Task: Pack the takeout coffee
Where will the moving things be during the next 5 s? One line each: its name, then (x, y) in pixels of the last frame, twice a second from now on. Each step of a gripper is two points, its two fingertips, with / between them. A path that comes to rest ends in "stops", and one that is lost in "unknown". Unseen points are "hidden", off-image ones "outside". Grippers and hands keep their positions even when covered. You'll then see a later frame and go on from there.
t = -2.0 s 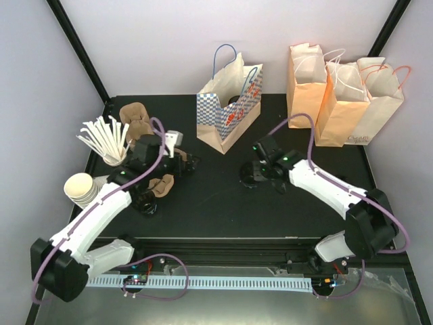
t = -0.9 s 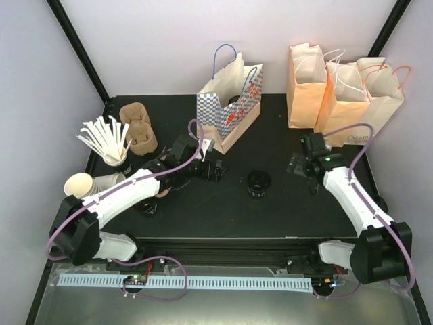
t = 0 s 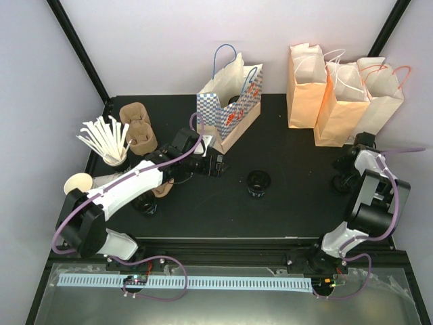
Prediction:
black cup lid: (342, 183) (342, 183) (342, 183) (342, 183) (319, 164) (271, 160) (259, 176) stops
robot's left gripper: (210, 164)/(230, 166) (210, 162)/(230, 165) (209, 163)/(229, 167) (208, 164)/(229, 168) (205, 162)/(226, 166) (203, 164)/(224, 169) (209, 163)/(228, 167) (219, 169)/(236, 170) (226, 174)/(239, 174) (233, 175)/(243, 174) (241, 174)/(250, 173)
robot's right gripper: (340, 170)/(353, 190) (340, 173)/(351, 189) (339, 175)/(351, 193) (339, 177)/(348, 193) (314, 161)/(330, 173) (261, 159)/(280, 159) (252, 176)/(270, 171) (253, 182)/(271, 177) stops

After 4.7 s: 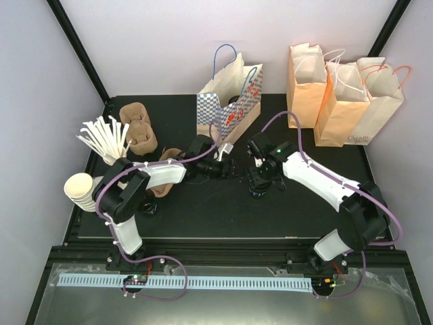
black coffee cup: (258, 183) (257, 183) (255, 184) (247, 188) (235, 194) stops
black cup lid: (258, 179) (258, 179) (256, 179) (248, 183) (235, 190) stops
robot's left gripper: (237, 175)/(245, 174) (245, 173)/(252, 172) (250, 171)/(255, 170) (241, 171)/(249, 168) (221, 178)/(228, 175) (221, 183)/(226, 181) (222, 184)/(225, 183) (224, 184)/(226, 183) (225, 186)/(226, 186) (220, 185)/(225, 184) (214, 182)/(221, 181)
robot's right gripper: (251, 182)/(268, 176) (250, 182)/(267, 176) (249, 182)/(266, 176) (241, 187)/(256, 179) (229, 196)/(243, 185) stops

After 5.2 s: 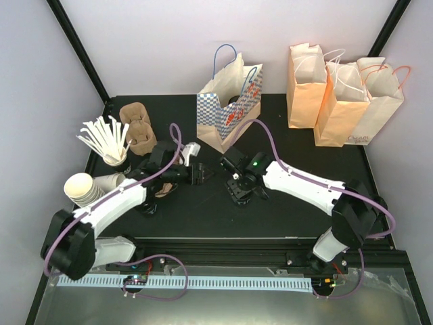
black coffee cup: (239, 192) (250, 151) (260, 121) (265, 117) (262, 113) (253, 104) (249, 135) (242, 172) (240, 192) hidden (238, 185)
black cup lid: (239, 188) (250, 147) (262, 117) (268, 115) (266, 111) (257, 102) (252, 133) (243, 171) (241, 192) hidden (238, 188)
blue checkered paper bag: (229, 105) (229, 105) (229, 105) (229, 105) (230, 107) (240, 128) (253, 163) (255, 178) (256, 187) (260, 186) (256, 189)
black lidded coffee cup: (235, 104) (235, 104) (235, 104) (235, 104) (236, 106) (248, 133) (267, 164) (270, 173) (273, 180) (275, 181) (269, 188)
brown pulp cup carrier: hidden hidden hidden hidden hidden (237, 145) (251, 171) (251, 175) (254, 179) (259, 179) (253, 176)
robot's left gripper: (206, 171)/(215, 173) (174, 133)/(196, 132) (192, 82)/(213, 81) (195, 83)/(212, 86) (206, 92)/(207, 93) (215, 104)/(215, 105) (222, 134)/(223, 134) (227, 143)/(228, 143) (231, 155)/(231, 155) (232, 156)/(232, 157) (230, 161)/(230, 162)
robot's right gripper: (233, 191)/(248, 182) (242, 149)/(262, 142) (257, 119)/(280, 113) (263, 119)/(287, 114) (259, 119)/(283, 113) (249, 104)/(272, 97) (255, 149)/(275, 140) (240, 187)/(255, 177) (235, 197)/(250, 183) (234, 189)/(249, 177) (227, 194)/(242, 182)

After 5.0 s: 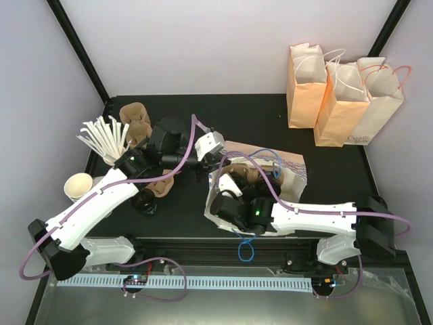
black coffee cup: (238, 185) (238, 181) (239, 179) (238, 179) (235, 175) hidden hidden hidden hidden hidden hidden
black cup lid: (238, 188) (238, 184) (239, 181) (238, 181) (234, 177) hidden hidden hidden hidden hidden hidden
blue checkered paper bag: (256, 189) (254, 190) (251, 185) (250, 187) (250, 185) (250, 161) (250, 149) stops
black lidded coffee cup: (269, 188) (267, 188) (263, 181) (260, 182) (260, 178) hidden hidden hidden hidden hidden hidden
robot's left gripper: (229, 161)/(230, 162) (229, 163)/(230, 164) (230, 163)/(230, 164) (230, 165)/(230, 165) (227, 162)/(228, 163) (232, 138)/(233, 138) (217, 103)/(232, 106) (171, 97)/(197, 102) (152, 107)/(180, 110) (153, 108)/(181, 111) (154, 110)/(182, 113)
robot's right gripper: (227, 193)/(243, 181) (228, 187)/(244, 176) (224, 179)/(240, 168) (223, 182)/(238, 171) (222, 182)/(236, 170) (223, 171)/(238, 160) (222, 159)/(237, 151) (221, 154)/(236, 148) (220, 156)/(235, 149) (220, 155)/(235, 149) (217, 153)/(232, 147)

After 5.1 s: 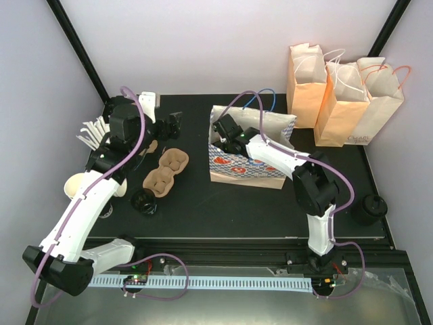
white wrapped straw: (108, 139) (108, 139) (108, 139) hidden hidden hidden (116, 127) (178, 107) (202, 120) (230, 126) (248, 137)
robot's left gripper: (153, 112)/(181, 114) (150, 116)/(178, 118) (133, 123)/(162, 121) (108, 133)/(133, 127) (126, 142)/(136, 141) (122, 137)/(124, 137) (105, 120)/(106, 119) (147, 103)/(147, 103) (172, 113)/(173, 114) (206, 113)/(207, 113) (181, 97)/(203, 104)
robot's right gripper: (218, 153)/(233, 147) (220, 158)/(242, 148) (229, 144)/(253, 133) (232, 136)/(258, 126) (234, 136)/(260, 125) (232, 138)/(257, 126) (231, 138)/(257, 126) (252, 131)/(281, 124) (289, 127)/(319, 126) (293, 126)/(324, 126) (289, 126)/(320, 125)

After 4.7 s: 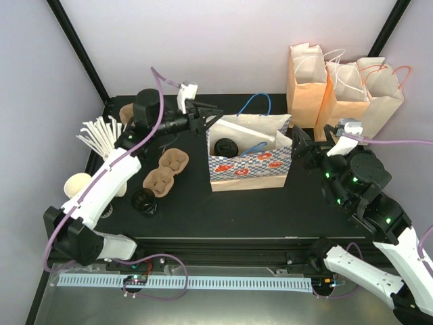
white wrapped straw: (242, 129) (254, 143) (254, 143) (254, 143) (254, 143) (254, 143) (254, 143) (254, 143) (254, 143) (256, 144) (258, 144)
white wrapped straw: (104, 142) hidden hidden hidden hidden (104, 139) (102, 130) (138, 118) (191, 116) (219, 128) (246, 139)
robot's left gripper: (215, 108)/(221, 112) (126, 105)/(150, 104) (88, 152)/(116, 138) (95, 155)/(107, 147) (103, 154)/(109, 151) (104, 152)/(104, 151) (88, 137)/(89, 136) (114, 115)/(115, 114) (169, 117)/(170, 117) (209, 118)/(209, 118) (185, 107)/(208, 112)
robot's right gripper: (294, 127)/(325, 126) (282, 126)/(313, 125) (269, 128)/(300, 125) (268, 129)/(299, 125) (269, 129)/(299, 125) (269, 129)/(299, 125) (266, 129)/(296, 125) (265, 129)/(295, 125) (266, 129)/(296, 125) (273, 129)/(303, 125) (273, 128)/(304, 125)

